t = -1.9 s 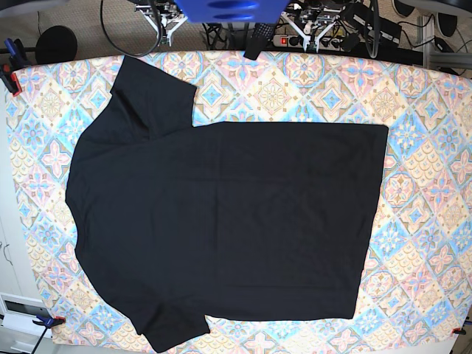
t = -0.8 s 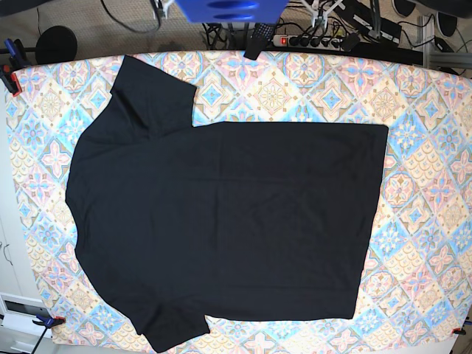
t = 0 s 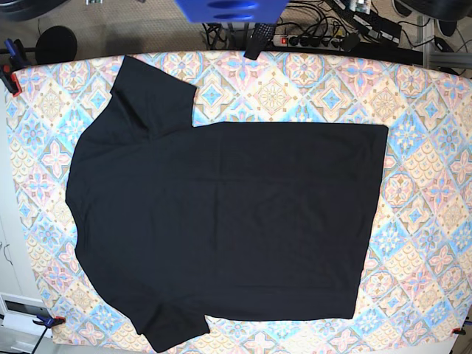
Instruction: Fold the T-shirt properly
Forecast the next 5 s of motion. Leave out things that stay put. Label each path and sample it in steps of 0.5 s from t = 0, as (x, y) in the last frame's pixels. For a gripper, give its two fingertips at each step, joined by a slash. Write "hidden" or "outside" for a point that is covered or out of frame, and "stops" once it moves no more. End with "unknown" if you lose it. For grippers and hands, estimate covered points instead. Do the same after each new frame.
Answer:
black T-shirt: (218, 212) (218, 212) (218, 212) (218, 212) (218, 212) (218, 212) (218, 211) (218, 211) (218, 210) (219, 192) (225, 159)
robot's left gripper: outside (363, 58)/(360, 58) (375, 108)/(366, 115) (367, 120)/(362, 129) (357, 135)/(354, 143) (353, 133)/(352, 134) (352, 129)/(352, 130) (352, 129)/(352, 130) (352, 125)/(352, 126) (356, 103)/(355, 104) (362, 66)/(361, 67)
robot's right gripper: outside (85, 37)/(85, 37) (104, 76)/(104, 76) (109, 73)/(109, 72) (110, 73)/(109, 72) (120, 72)/(107, 65) (129, 75)/(115, 68) (143, 77)/(128, 71) (139, 72)/(138, 71) (136, 42)/(135, 42) (130, 14)/(129, 14)

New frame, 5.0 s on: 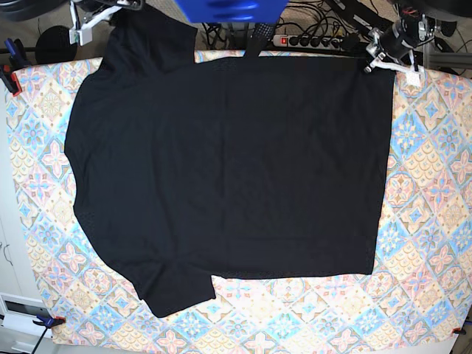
black T-shirt: (225, 159) (227, 165) (225, 180) (229, 197) stops
robot's left gripper: (362, 66)/(361, 67) (368, 101)/(368, 102) (373, 150)/(373, 150) (362, 170)/(362, 171) (357, 163)/(357, 163) (361, 152)/(356, 158) (385, 120)/(376, 135) (376, 108)/(370, 124) (365, 127)/(360, 140) (355, 131)/(355, 131) (357, 126)/(356, 127)
robot's right gripper: (130, 14)/(129, 14) (128, 39)/(127, 39) (127, 99)/(126, 99) (119, 157)/(118, 156) (121, 190)/(120, 189) (138, 207)/(123, 204) (124, 144)/(107, 142) (126, 121)/(110, 119) (126, 118)/(110, 116) (112, 99)/(99, 93) (108, 121)/(98, 113)

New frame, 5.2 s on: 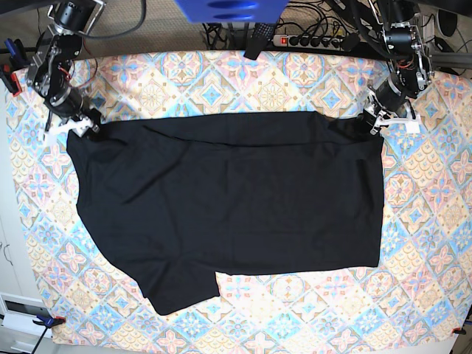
black T-shirt: (226, 196) (225, 193) (222, 173) (220, 149) (221, 146) stops
robot's left gripper: (357, 123)/(357, 124) (360, 123)/(360, 123) (372, 105)/(371, 105) (374, 85)/(373, 85) (375, 75)/(375, 76) (388, 67)/(381, 78) (407, 84)/(399, 93) (430, 76)/(423, 87) (439, 89)/(432, 100) (451, 135)/(442, 146) (415, 176)/(403, 187)
robot's right gripper: (109, 129)/(99, 120) (104, 129)/(102, 127) (94, 92)/(93, 91) (91, 65)/(90, 65) (93, 68)/(87, 63) (93, 62)/(85, 56) (70, 67)/(59, 61) (53, 65)/(42, 58) (48, 75)/(37, 67) (71, 97)/(58, 91) (103, 133)/(89, 130)

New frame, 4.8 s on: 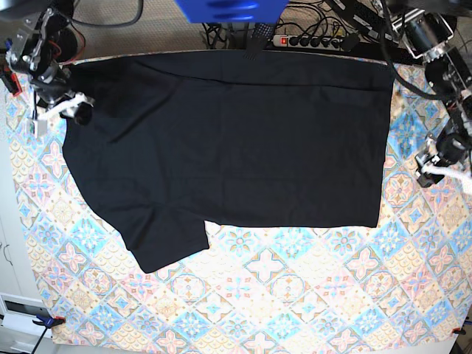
black T-shirt: (222, 144) (222, 144) (222, 144) (222, 143) (221, 142) (219, 141) (218, 140) (217, 139) (216, 137) (216, 135) (218, 122)
robot's left gripper: (431, 169)/(418, 179) (397, 200)/(384, 209) (379, 202)/(366, 210) (364, 200)/(354, 205) (358, 187)/(357, 188) (355, 175)/(353, 175) (353, 167)/(351, 167) (360, 167)/(358, 167) (360, 167)/(358, 167) (361, 170)/(360, 170) (374, 156)/(373, 156)
robot's right gripper: (93, 112)/(79, 108) (115, 158)/(100, 157) (122, 159)/(106, 160) (120, 177)/(103, 178) (107, 192)/(93, 190) (96, 192)/(81, 192) (104, 200)/(89, 202) (102, 200)/(85, 201) (109, 195)/(104, 196) (95, 205)/(94, 205) (80, 171)/(79, 172)

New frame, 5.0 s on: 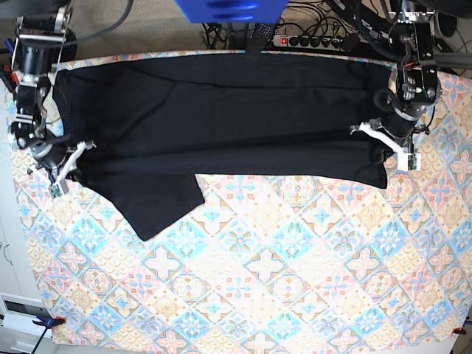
black T-shirt: (218, 122) (216, 115) (214, 109) (213, 106) stops
robot's left gripper: (374, 156)/(373, 156) (377, 134)/(376, 134) (369, 110)/(355, 110) (401, 112)/(382, 122) (426, 122)/(412, 136) (428, 142)/(410, 153) (426, 139)/(408, 150) stops
robot's right gripper: (80, 171)/(79, 172) (71, 143)/(69, 143) (74, 132)/(64, 136) (49, 144)/(37, 148) (57, 162)/(45, 167) (93, 185)/(81, 191) (138, 177)/(127, 183) (135, 170)/(120, 177) (124, 182)/(110, 186) (131, 171)/(117, 178) (137, 169)/(136, 170)

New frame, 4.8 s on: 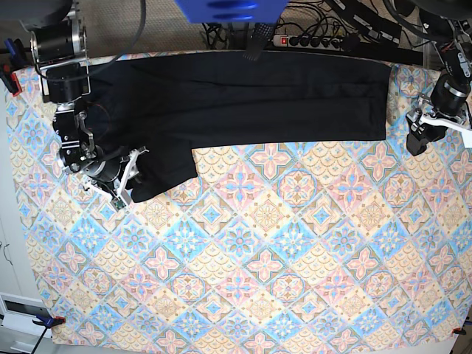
black T-shirt: (214, 105) (216, 104) (219, 102) (220, 101) stops
robot's left gripper: (426, 138)/(408, 149) (426, 138)/(408, 148) (426, 137)/(408, 148) (426, 138)/(408, 149) (424, 114)/(401, 120) (410, 98)/(386, 97) (410, 111)/(385, 111) (388, 110)/(365, 110) (388, 102)/(365, 103) (383, 103)/(361, 105) (362, 107)/(357, 107)
robot's right gripper: (142, 166)/(133, 171) (119, 168)/(118, 169) (100, 139)/(98, 140) (97, 96)/(89, 101) (73, 109)/(57, 116) (98, 115)/(83, 124) stops

